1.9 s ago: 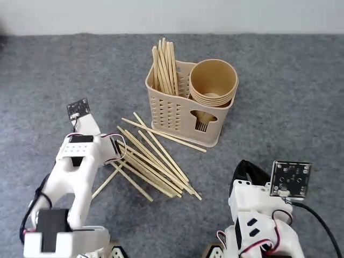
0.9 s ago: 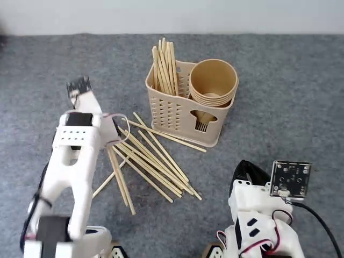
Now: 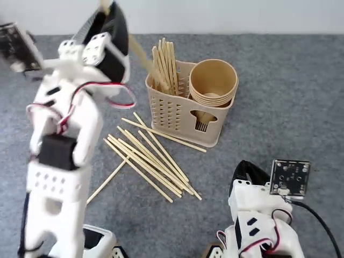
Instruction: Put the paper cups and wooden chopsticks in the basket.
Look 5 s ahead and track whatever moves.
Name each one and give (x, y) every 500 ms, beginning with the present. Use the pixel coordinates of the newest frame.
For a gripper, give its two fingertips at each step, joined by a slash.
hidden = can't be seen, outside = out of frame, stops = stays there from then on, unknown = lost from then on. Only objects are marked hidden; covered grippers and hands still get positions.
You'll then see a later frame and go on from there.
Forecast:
wooden chopstick: (133, 45) (152, 46) (156, 70) (159, 84) stops
wooden chopstick: (131, 41) (151, 41) (160, 65) (166, 78) stops
wooden chopstick: (144, 167) (144, 167) (144, 167) (144, 167) (144, 167) (143, 169) (138, 167) (133, 166) (129, 133) (124, 67) (143, 44)
wooden chopstick: (138, 170) (138, 170) (138, 170) (138, 170) (138, 170) (138, 170) (132, 172) (125, 173) (120, 167) stops
left gripper: (103, 5)/(114, 2) (137, 13)/(147, 10) (126, 29)/(143, 25) (112, 68)/(132, 62) (101, 128)/(118, 120) (108, 147)/(123, 141) (109, 144)/(121, 139) (109, 134)/(117, 132) (105, 98)/(111, 96) (94, 25)/(101, 21) (107, 0)/(117, 0)

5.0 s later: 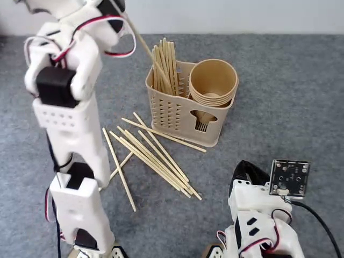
wooden chopstick: (143, 44) (154, 70) (162, 94) (160, 97) stops
wooden chopstick: (145, 161) (145, 161) (145, 161) (145, 161) (145, 161) (145, 161) (145, 161) (145, 161) (145, 161) (146, 161) (142, 150)
wooden chopstick: (155, 167) (155, 167) (155, 167) (155, 167) (155, 167) (155, 167) (155, 167) (155, 167) (155, 167) (155, 167) (151, 157)
left gripper: (107, 0)/(117, 0) (118, 1)/(134, 0) (126, 3)/(150, 1) (69, 18)/(90, 14) (0, 35)/(1, 29) (19, 103)/(32, 98) (40, 158)/(55, 151) (47, 176)/(62, 171) (49, 179)/(64, 174) (51, 181)/(66, 175) (53, 182)/(68, 177)
right gripper: (241, 161)/(246, 161) (241, 161)/(246, 161) (241, 161)/(246, 161) (241, 161)/(246, 161) (239, 161)/(251, 161) (201, 158)/(213, 155) (170, 165)/(183, 158) (144, 165)/(157, 155) (138, 164)/(151, 153) (141, 163)/(150, 156) (142, 153)/(148, 149)

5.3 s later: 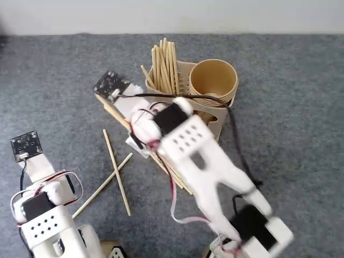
wooden chopstick: (134, 130) (145, 97) (157, 63) (167, 54) (177, 73) (182, 82) stops
wooden chopstick: (144, 139) (150, 104) (159, 69) (166, 58) (173, 73) (176, 81) stops
wooden chopstick: hidden hidden hidden (161, 147) (161, 147) (161, 147) (161, 147) (158, 149) (150, 151) (142, 140) (142, 111)
wooden chopstick: (152, 155) (152, 155) (152, 155) (152, 155) (152, 155) (152, 155) (152, 155) (148, 158) (145, 159) (140, 161) (140, 161)
wooden chopstick: (170, 165) (170, 165) (170, 165) (170, 165) (170, 165) (170, 165) (170, 165) (165, 165) (157, 165) (150, 166) (149, 166)
wooden chopstick: (161, 160) (161, 160) (161, 160) (161, 160) (161, 160) (161, 160) (160, 160) (156, 158) (151, 156) (146, 156) (146, 156)
right gripper: (139, 139)/(145, 134) (147, 104)/(153, 100) (155, 69)/(162, 65) (158, 68)/(167, 62) (154, 103)/(168, 95) (151, 139)/(167, 129) (152, 157)/(165, 147) (152, 156)/(159, 150) (147, 155)/(153, 151) (135, 139)/(141, 135) (126, 99)/(133, 95)

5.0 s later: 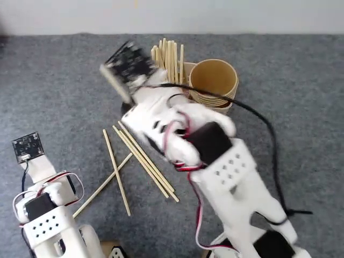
wooden chopstick: (141, 116) (158, 42) (162, 54) (166, 67) (169, 80) stops
wooden chopstick: (140, 161) (140, 161) (140, 161) (140, 161) (140, 161) (140, 161) (138, 161) (129, 149) (131, 118) (136, 84) (142, 50)
wooden chopstick: (149, 166) (149, 166) (149, 166) (149, 166) (149, 166) (148, 166) (147, 166) (139, 153) (139, 122) (141, 88) (144, 53)
right gripper: (125, 104)/(132, 100) (147, 32)/(156, 27) (145, 73)/(155, 66) (143, 113)/(155, 105) (141, 154)/(154, 144) (138, 166)/(149, 157) (138, 164)/(144, 159) (132, 151)/(137, 147) (131, 117)/(137, 114) (132, 79)/(139, 76) (133, 41)/(141, 39)

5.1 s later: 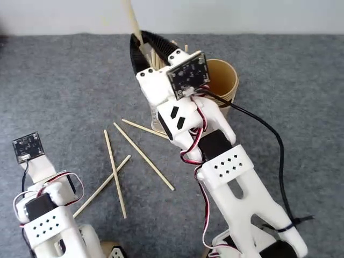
wooden chopstick: (143, 43) (169, 40) (173, 79) (172, 79) (172, 79) (172, 79) (172, 79) (172, 79) (172, 79) (172, 79) hidden
wooden chopstick: (144, 46) (170, 44) (186, 81) (185, 81) (185, 81) (185, 81) (185, 81) (185, 81) (185, 81) (185, 81) hidden
wooden chopstick: (144, 156) (144, 156) (144, 156) (144, 156) (144, 156) (144, 156) (144, 156) (147, 152) (147, 151) (139, 141) (141, 112)
wooden chopstick: (164, 135) (164, 135) (164, 135) hidden (164, 135) (164, 135) (164, 135) (163, 137) (157, 141) (146, 137) (146, 113)
right gripper: (133, 34)/(142, 31) (166, 47)/(173, 44) (149, 56)/(172, 45) (127, 103)/(147, 89) (127, 134)/(145, 121) (127, 141)/(144, 128) (128, 143)/(144, 130) (130, 141)/(138, 134) (130, 140)/(136, 135) (123, 127)/(128, 122) (116, 87)/(124, 81)

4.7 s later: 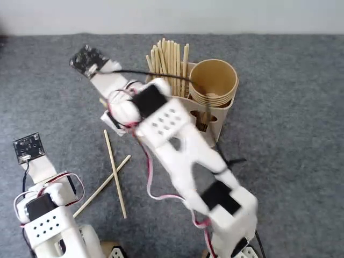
wooden chopstick: (116, 174) (116, 174) (116, 174) (116, 174) (116, 174) (116, 174) (116, 174) (116, 174) (116, 174) (114, 173) (109, 171)
wooden chopstick: (134, 134) (146, 98) (167, 45) (172, 41) (169, 65) (168, 73) stops
wooden chopstick: (141, 132) (149, 101) (169, 48) (175, 40) hidden (190, 83) stops
left gripper: (55, 184)/(70, 179) (55, 184)/(70, 179) (55, 184)/(70, 179) (55, 184)/(70, 179) (55, 184)/(70, 179) (57, 179)/(72, 175) (78, 167)/(95, 166) (95, 162)/(114, 163) (103, 165)/(122, 168) (107, 164)/(121, 167) (111, 161)/(117, 164)
right gripper: (118, 118)/(123, 113) (115, 66)/(125, 60) (146, 17)/(157, 15) (162, 10)/(172, 8) (160, 58)/(180, 50) (174, 112)/(193, 107) (197, 139)/(207, 136) (210, 157)/(215, 155) stops

